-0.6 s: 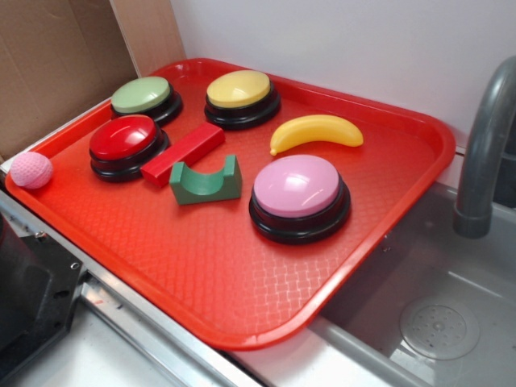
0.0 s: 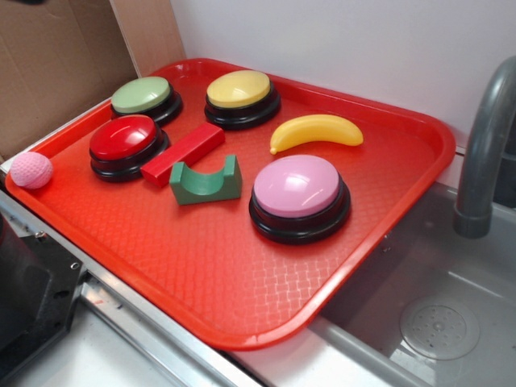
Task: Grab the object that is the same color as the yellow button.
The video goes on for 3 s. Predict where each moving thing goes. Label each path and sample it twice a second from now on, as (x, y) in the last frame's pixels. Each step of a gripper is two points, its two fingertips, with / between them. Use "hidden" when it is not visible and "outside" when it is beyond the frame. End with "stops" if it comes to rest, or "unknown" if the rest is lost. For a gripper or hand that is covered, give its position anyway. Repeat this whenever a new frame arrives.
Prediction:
yellow toy banana: (316, 131) (316, 131) (316, 131) (317, 129) (323, 128) (290, 90) (269, 68)
robot's right gripper: outside/(54, 1) (170, 29)/(214, 48) (280, 79)/(317, 99) (308, 114)/(340, 137) (321, 124)/(341, 142) (303, 106)/(324, 123) (213, 46)/(244, 60)

